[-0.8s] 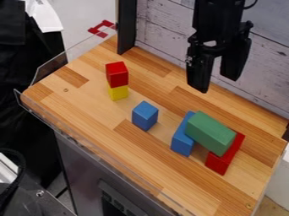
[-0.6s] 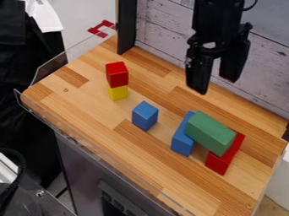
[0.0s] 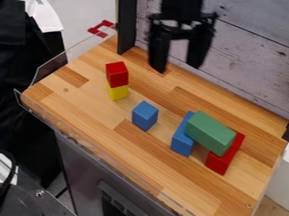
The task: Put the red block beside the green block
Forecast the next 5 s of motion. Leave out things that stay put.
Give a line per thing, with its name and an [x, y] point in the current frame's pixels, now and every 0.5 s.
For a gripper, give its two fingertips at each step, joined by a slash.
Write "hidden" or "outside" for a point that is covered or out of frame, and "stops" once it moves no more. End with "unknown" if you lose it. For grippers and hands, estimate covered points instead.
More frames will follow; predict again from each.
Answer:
red cube: [117, 74] [117, 74] [117, 74] [117, 74] [117, 74] [117, 74] [117, 74] [117, 75] [118, 76] [147, 53] [155, 72]
black robot gripper: [158, 72]/[195, 67] [120, 78]/[160, 74] [100, 84]/[136, 74] [98, 86]/[132, 74] [99, 73]/[132, 60] [100, 77]/[130, 64] [103, 77]/[132, 64] [107, 81]/[130, 72] [109, 83]/[129, 75] [135, 56]/[158, 56] [143, 75]/[167, 75]

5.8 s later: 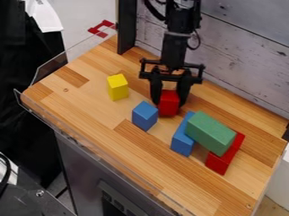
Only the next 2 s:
red cube: [168, 103] [167, 104] [165, 102] [164, 99] [162, 97]
black robot gripper: [157, 105]/[180, 106] [155, 106]/[178, 107] [163, 97]/[191, 101] [174, 85]/[208, 94] [185, 74]/[225, 88]

